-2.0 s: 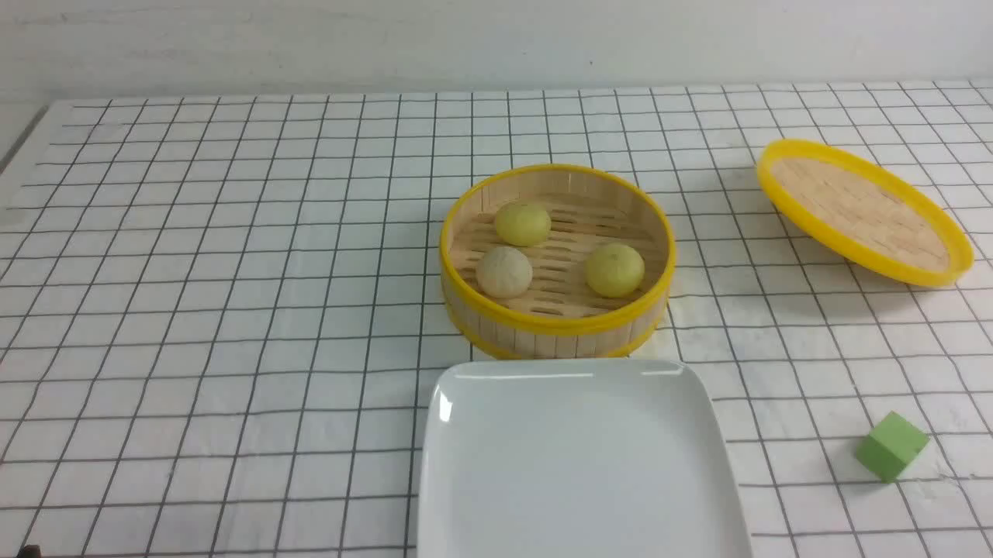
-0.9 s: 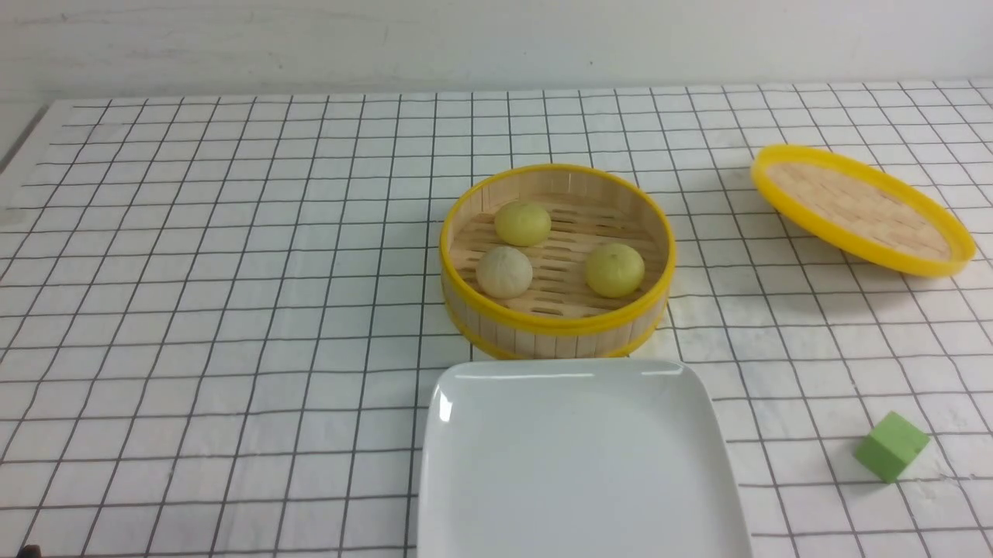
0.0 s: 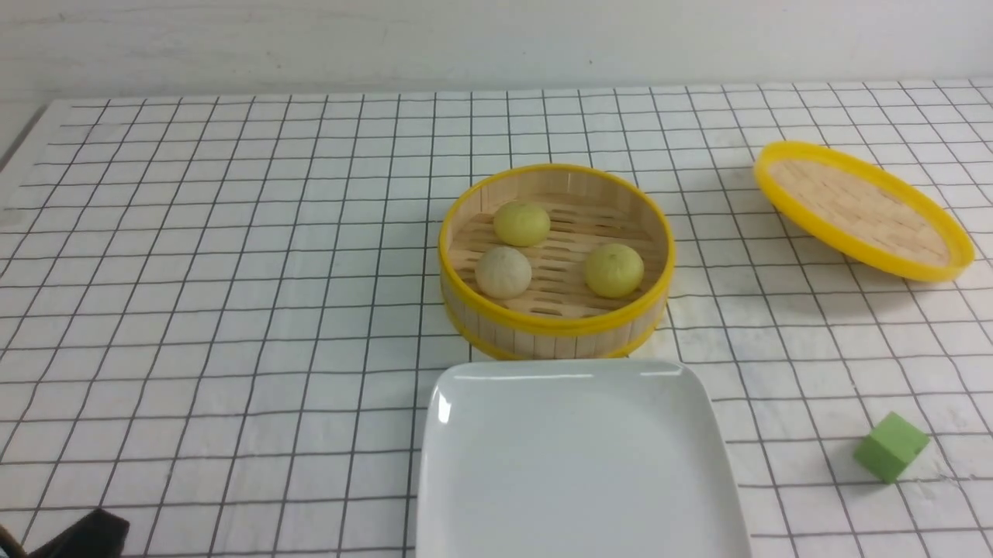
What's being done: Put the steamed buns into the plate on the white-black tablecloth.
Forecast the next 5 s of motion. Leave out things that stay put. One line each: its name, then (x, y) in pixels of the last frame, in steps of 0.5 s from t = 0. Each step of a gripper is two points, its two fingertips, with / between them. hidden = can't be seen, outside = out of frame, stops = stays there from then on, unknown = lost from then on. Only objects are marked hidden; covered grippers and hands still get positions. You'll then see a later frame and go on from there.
yellow steamed bun: (614, 270) (614, 270) (614, 270) (624, 257) (649, 328) (666, 461) stops
white steamed bun: (503, 271) (503, 271) (503, 271) (503, 271) (503, 271) (503, 271) (503, 271) (503, 271) (503, 271) (482, 200) (462, 219)
robot's left gripper: (104, 545)/(108, 527) outside outside (150, 556)/(159, 553) (148, 541)/(159, 537) (148, 524)/(163, 520) (203, 462)/(206, 461) (437, 263)/(476, 264) (480, 231)/(517, 238) (499, 231)/(501, 232) (399, 82)/(403, 82)
robot's right gripper: outside (932, 496)/(934, 496) (652, 355)/(670, 349) (598, 257)/(628, 248) (685, 202)/(688, 201) (628, 429)/(675, 413) outside outside outside stops

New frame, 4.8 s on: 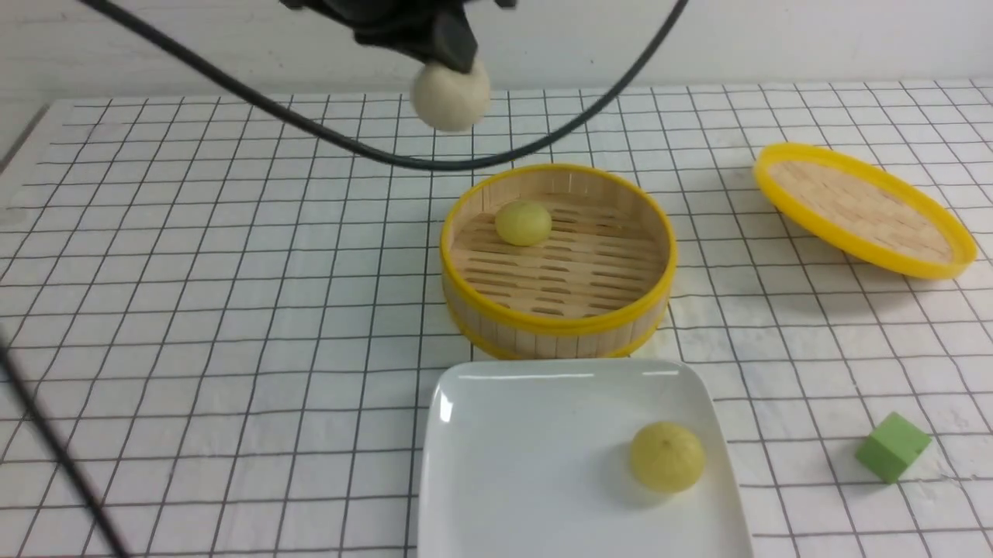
white steamed bun: (450, 93) (479, 408) (531, 443) (513, 443) (509, 443) (509, 443) hidden hidden hidden hidden hidden
yellow steamed bun: (523, 223) (523, 223) (523, 223) (523, 223) (524, 228) (501, 78) (504, 246) (516, 502) (523, 550) stops
robot's left gripper: (457, 55)/(460, 55) (485, 360)/(489, 362) (521, 394)/(562, 402) (495, 171)/(542, 163) (506, 231)/(540, 229) (503, 101)/(505, 101) (495, 320)/(498, 321) (520, 540)/(537, 545) (508, 520)/(560, 536) (512, 487)/(564, 505) (508, 482)/(559, 500)

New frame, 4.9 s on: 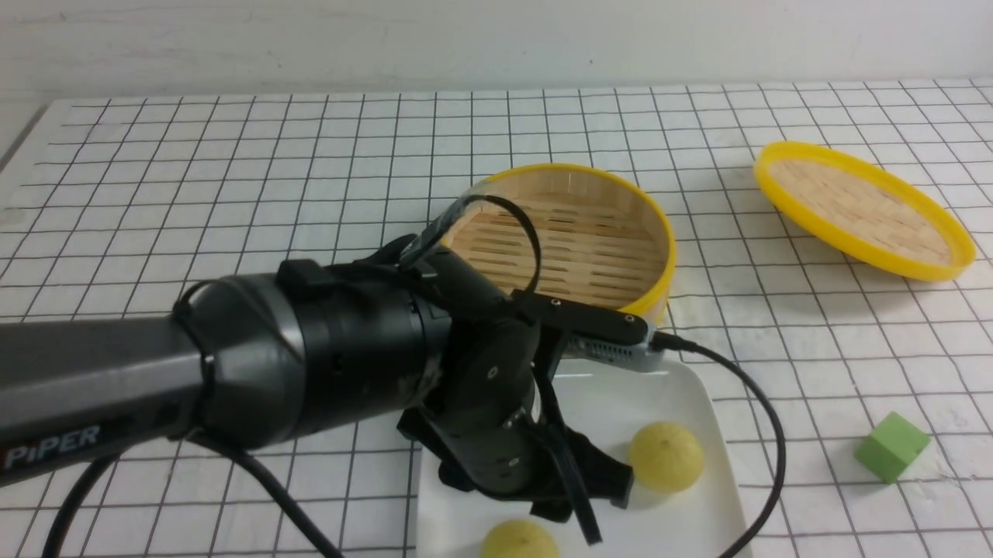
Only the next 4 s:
robot's left gripper: (509, 483)/(561, 501) (525, 484)/(535, 487) (415, 377)/(416, 377) (105, 472)/(105, 472) (187, 513)/(187, 513) (141, 527)/(144, 527) (53, 545)/(57, 545) outside outside

